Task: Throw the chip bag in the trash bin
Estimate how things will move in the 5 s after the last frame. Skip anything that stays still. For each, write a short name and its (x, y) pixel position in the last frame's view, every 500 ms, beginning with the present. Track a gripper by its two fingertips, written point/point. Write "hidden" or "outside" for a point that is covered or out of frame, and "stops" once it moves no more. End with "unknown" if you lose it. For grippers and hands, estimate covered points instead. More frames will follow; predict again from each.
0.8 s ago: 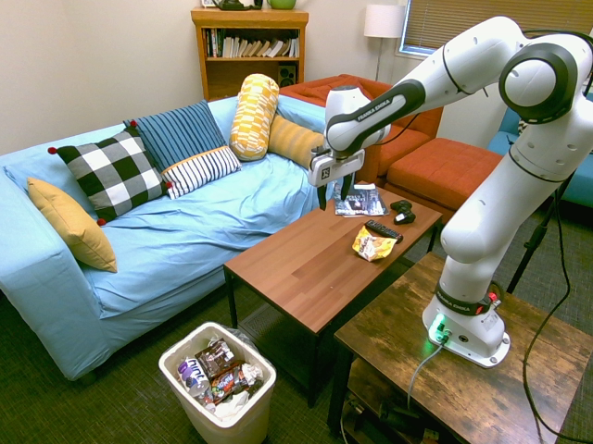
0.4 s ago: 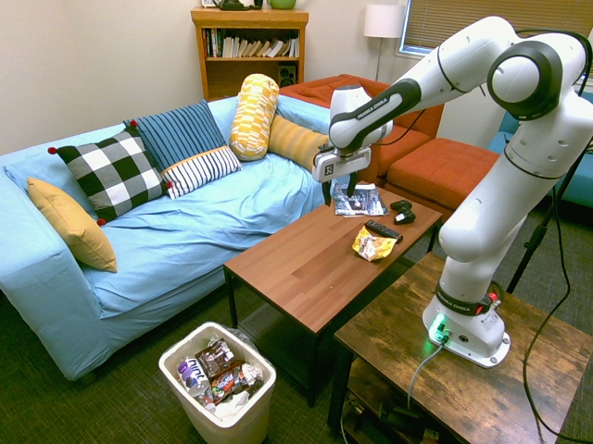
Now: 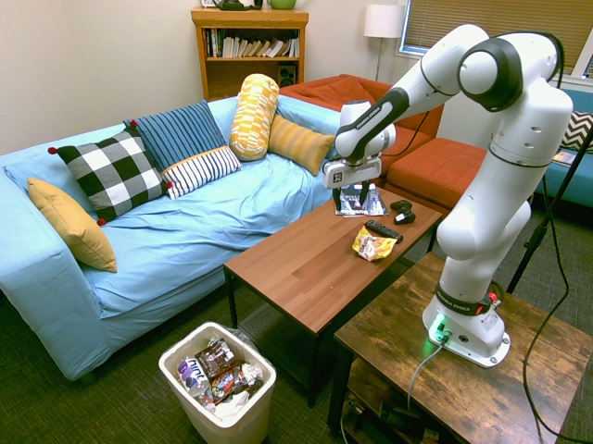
yellow chip bag: (372, 244) (372, 244) (372, 244) (372, 244) (372, 243) (375, 243) (356, 229) (335, 214) (286, 234) (256, 262) (243, 289)
robot gripper: (338, 211)/(361, 204) (346, 232)/(369, 226) (350, 240)/(373, 235) (351, 246)/(373, 240) (353, 245)/(367, 241) (357, 244)/(363, 242) (338, 228)/(342, 226) (317, 210)/(321, 208) (265, 232)/(269, 230) (233, 263)/(237, 260) (219, 293)/(223, 289)

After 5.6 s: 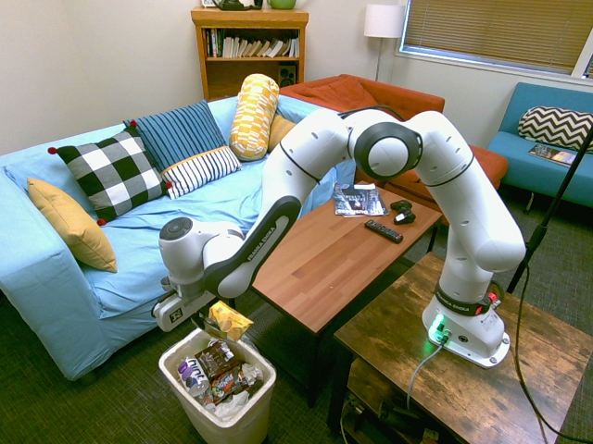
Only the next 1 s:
yellow chip bag: (227, 321) (235, 334) (228, 349)
robot gripper: (202, 329)/(207, 325) (211, 343)/(215, 338) (207, 348)/(219, 337)

